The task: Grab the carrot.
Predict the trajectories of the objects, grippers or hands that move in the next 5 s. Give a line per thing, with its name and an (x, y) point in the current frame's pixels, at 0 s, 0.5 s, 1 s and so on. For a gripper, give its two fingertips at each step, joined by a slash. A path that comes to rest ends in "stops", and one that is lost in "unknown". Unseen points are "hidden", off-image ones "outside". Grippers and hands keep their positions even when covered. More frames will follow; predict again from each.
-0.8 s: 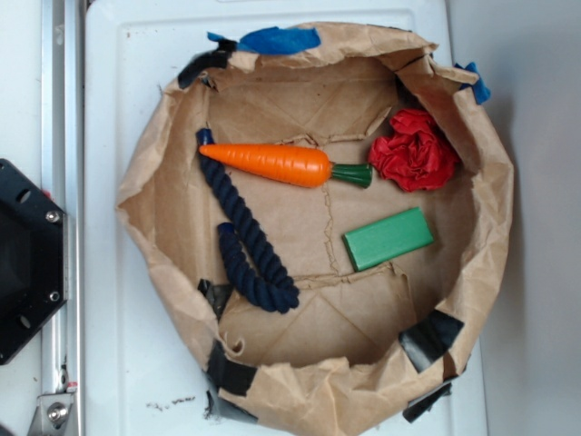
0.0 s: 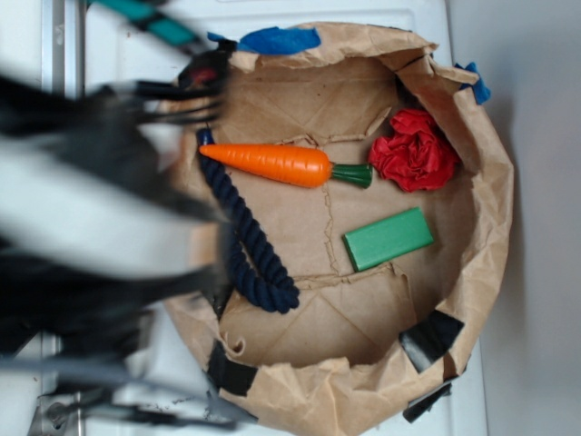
orange toy carrot: (285, 164) (285, 164) (285, 164) (270, 161) stops
robot's right gripper: (243, 169)/(222, 292) (333, 157)/(293, 248) (327, 170)/(287, 240) (347, 149)/(313, 217) (347, 126)/(309, 206) (351, 67)/(336, 156) (354, 50)/(347, 137) (332, 84)/(330, 170) (327, 103)/(333, 185) (323, 112)/(328, 193) (324, 113)/(328, 195)

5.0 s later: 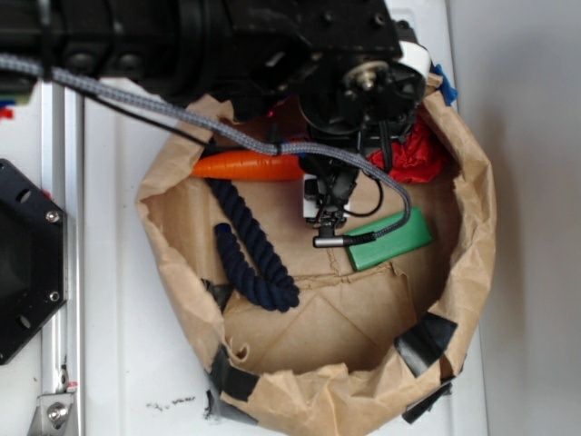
robot's right gripper: (324, 113)/(328, 195) (328, 160)/(325, 245) (315, 198)/(310, 285) (289, 182)/(288, 269) (302, 127)/(313, 210) (285, 127)/(293, 209) (271, 130)/(281, 211) (265, 119)/(280, 195) (269, 123)/(283, 194) (275, 139)/(284, 191) (290, 138)/(299, 197)

